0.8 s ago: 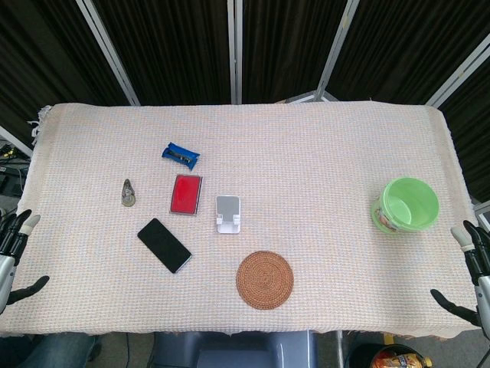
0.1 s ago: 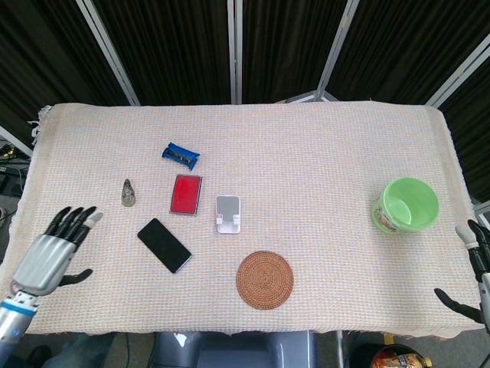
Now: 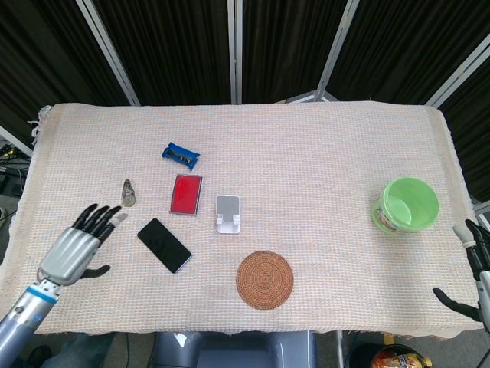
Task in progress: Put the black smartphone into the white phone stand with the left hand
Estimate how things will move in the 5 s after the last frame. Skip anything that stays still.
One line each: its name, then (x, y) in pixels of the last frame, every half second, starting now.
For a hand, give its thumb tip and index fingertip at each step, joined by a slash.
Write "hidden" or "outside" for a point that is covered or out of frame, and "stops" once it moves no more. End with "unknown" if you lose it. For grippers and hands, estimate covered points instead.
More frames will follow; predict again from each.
black smartphone: (165, 245) (165, 245) (165, 245) (165, 245) (166, 235) (181, 211) (210, 193) (224, 197) stops
left robot hand: (109, 267)/(126, 215) (136, 262)/(158, 228) (152, 260)/(177, 234) (155, 261)/(181, 237) (158, 248)/(183, 229) (173, 220)/(197, 204) (196, 196)/(221, 183) (207, 200)/(235, 188) (209, 202)/(238, 191) (209, 201)/(243, 192) (208, 200)/(250, 192)
right robot hand: (434, 289)/(454, 226) (442, 286)/(464, 223) (447, 284)/(471, 222) (448, 283)/(473, 222) (449, 283)/(475, 222) (454, 283)/(481, 222) (460, 281)/(488, 221) (463, 280)/(488, 220) stops

